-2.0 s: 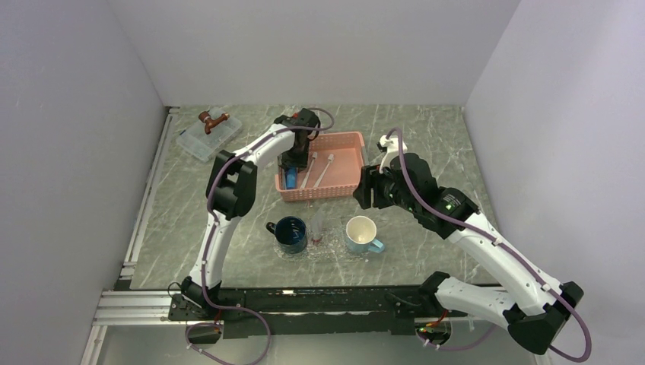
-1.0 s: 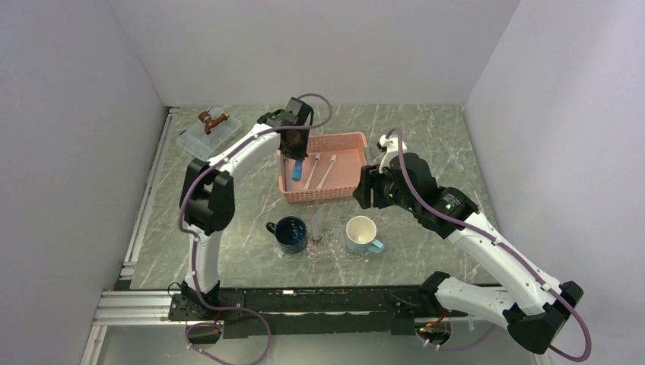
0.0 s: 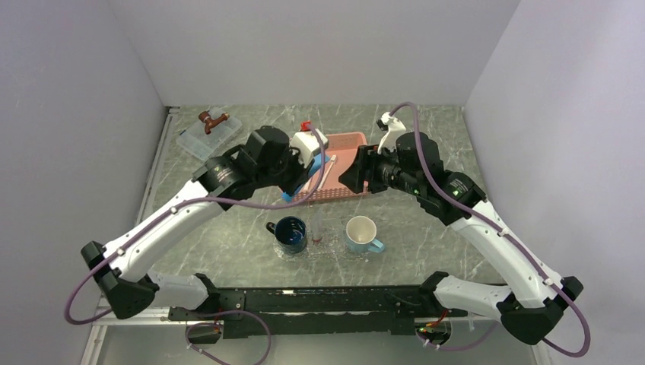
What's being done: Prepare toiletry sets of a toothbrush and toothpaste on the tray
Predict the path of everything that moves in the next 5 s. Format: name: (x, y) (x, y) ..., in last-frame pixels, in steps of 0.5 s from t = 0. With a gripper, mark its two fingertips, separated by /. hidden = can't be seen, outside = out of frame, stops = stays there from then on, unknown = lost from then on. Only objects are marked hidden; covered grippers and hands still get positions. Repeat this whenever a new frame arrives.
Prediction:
blue toothpaste tube: (303, 178) hidden hidden hidden (307, 210) (307, 207) (322, 198) (343, 197) (342, 205) (336, 208) (332, 212)
robot's left gripper: (306, 175)/(308, 178) (301, 205)/(303, 209) (299, 216)/(300, 220) (295, 217)/(297, 221) (291, 210)/(302, 235) (286, 205)/(300, 236) (273, 191)/(294, 217) (253, 178)/(281, 192) (230, 172)/(262, 176) stops
robot's right gripper: (340, 177)/(357, 174) (322, 186)/(335, 185) (312, 204)/(322, 206) (305, 212)/(308, 213) (305, 215)/(307, 215) (310, 206)/(312, 206) (329, 190)/(331, 189) (351, 193)/(353, 192) (346, 203)/(347, 202) (338, 204)/(340, 203) (335, 208)/(336, 207)

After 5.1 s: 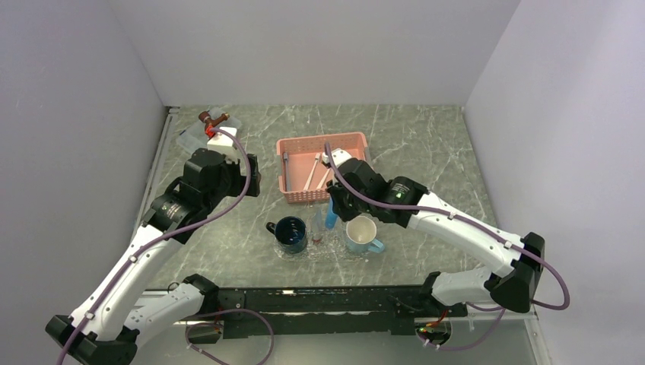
blue toothpaste tube: (332, 214) (332, 221) (332, 225) stops
robot's right gripper: (334, 209)/(336, 208) (334, 216)/(335, 214) (333, 219)/(334, 218) (332, 221)/(334, 220) (332, 223)/(333, 222) (335, 224)/(337, 223) (333, 225)/(338, 222) (329, 215)/(340, 209) (321, 178)/(334, 173) (316, 166)/(329, 163) (324, 165)/(336, 164)

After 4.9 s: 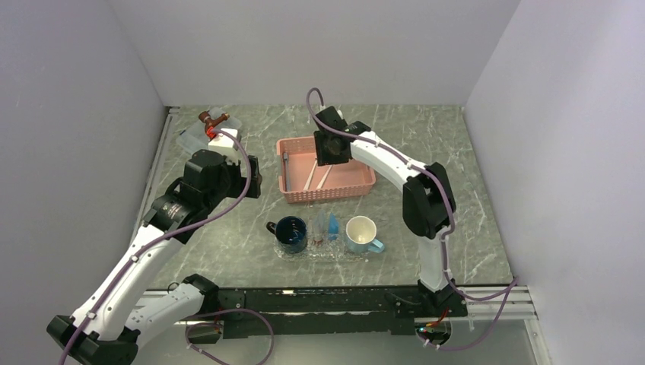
white toothbrush: (326, 171) (326, 171) (326, 172) (326, 174) (327, 174) (329, 171) (333, 164) (340, 165) (341, 188) (330, 210) (316, 215)
robot's left gripper: (228, 173)/(260, 177) (230, 173)/(262, 178) (232, 174)/(263, 178) (232, 174)/(263, 179) (233, 174)/(264, 179) (233, 174)/(264, 179) (236, 175)/(267, 180) (254, 178)/(281, 188) (273, 186)/(292, 199) (271, 187)/(289, 192) (276, 200)/(292, 201)
robot's right gripper: (322, 164)/(334, 163) (327, 166)/(338, 167) (325, 173)/(334, 174) (326, 172)/(329, 172) (327, 171)/(327, 171) (328, 161)/(329, 161) (331, 144)/(332, 144) (336, 148)/(336, 148) (341, 179)/(341, 178) (326, 206)/(326, 205) (307, 213)/(307, 212)

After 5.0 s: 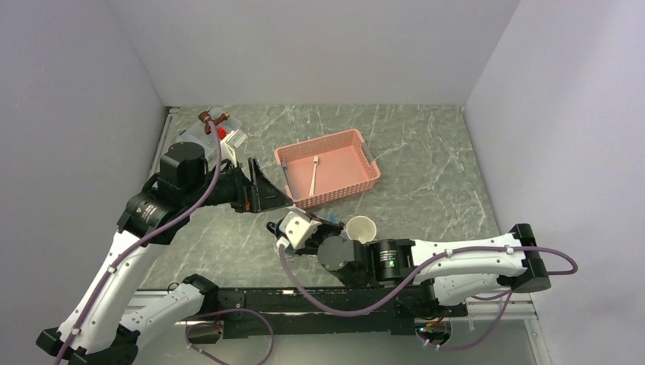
white toothbrush: (315, 216) (312, 212) (306, 212) (306, 212) (305, 212) (302, 213) (297, 226) (302, 229) (305, 229) (310, 230) (315, 232)
robot's left gripper: (276, 201)/(291, 201) (275, 207)/(288, 207) (278, 211)/(284, 211) (279, 212)/(281, 212) (278, 212)/(280, 212) (272, 212)/(275, 213) (278, 223)/(281, 225) (289, 231)/(292, 234) (296, 226)/(300, 229) (303, 225)/(307, 228) (307, 227)/(311, 230)
robot's right gripper: (306, 213)/(306, 212) (298, 208)/(298, 208) (291, 210)/(291, 209) (291, 210)/(292, 209) (292, 221)/(300, 209) (315, 195)/(331, 180) (333, 181)/(350, 170) (351, 181)/(368, 174) (353, 189)/(370, 183) (356, 193)/(372, 187) (356, 195)/(372, 189)

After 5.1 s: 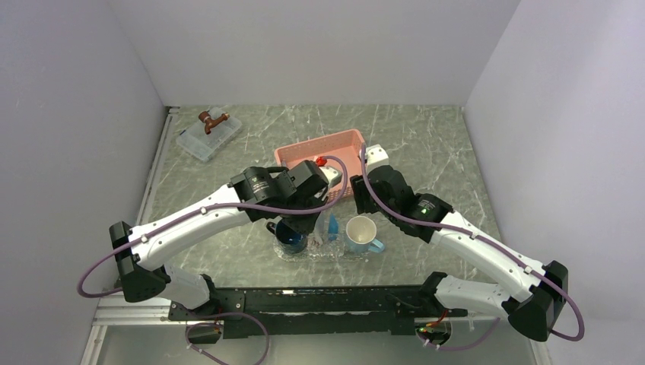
white toothbrush: (315, 232) (316, 235) (317, 237) (317, 238) (316, 239) (315, 241) (313, 248) stops
robot's left gripper: (308, 227)/(312, 230) (310, 231)/(313, 234) (307, 234)/(311, 237) (307, 233)/(311, 236) (307, 234)/(311, 236) (306, 234)/(313, 238) (306, 236)/(315, 241) (304, 234)/(315, 240) (289, 218)/(311, 231) (264, 209)/(290, 220) (241, 203)/(268, 211)
robot's right gripper: (356, 196)/(372, 189) (356, 196)/(372, 190) (355, 197)/(371, 191) (355, 197)/(371, 191) (355, 198)/(371, 192) (355, 200)/(371, 194) (355, 199)/(371, 194) (356, 199)/(372, 194) (341, 185)/(359, 178) (314, 172)/(333, 165) (310, 171)/(327, 166)

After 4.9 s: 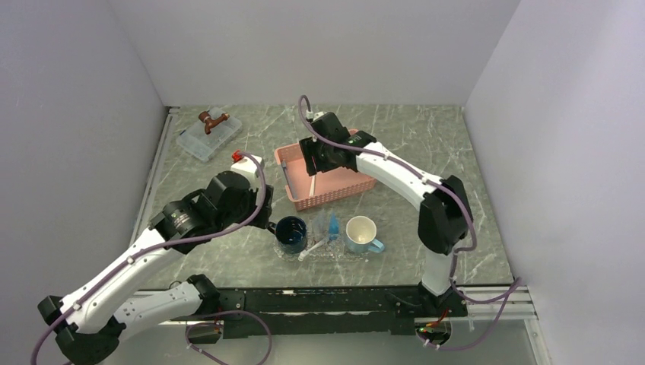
white toothbrush: (313, 175) (313, 175) (314, 175) (315, 175) (316, 174) (316, 165) (319, 151) (324, 163) (320, 175) (305, 180) (290, 184)
robot's left gripper: (242, 202)/(270, 210) (235, 204)/(263, 210) (235, 204)/(262, 210) (236, 205)/(263, 211) (236, 205)/(263, 211) (237, 205)/(264, 211) (250, 199)/(276, 209) (279, 203)/(295, 218) (295, 211)/(299, 230) (297, 215)/(294, 233) (295, 222)/(293, 229)
robot's right gripper: (309, 171)/(326, 165) (312, 174)/(325, 170) (308, 177)/(318, 175) (314, 175)/(317, 175) (316, 174)/(316, 174) (314, 159)/(315, 159) (317, 142)/(318, 142) (324, 155)/(324, 155) (318, 169)/(318, 168) (293, 185)/(293, 185) (287, 179)/(287, 178)

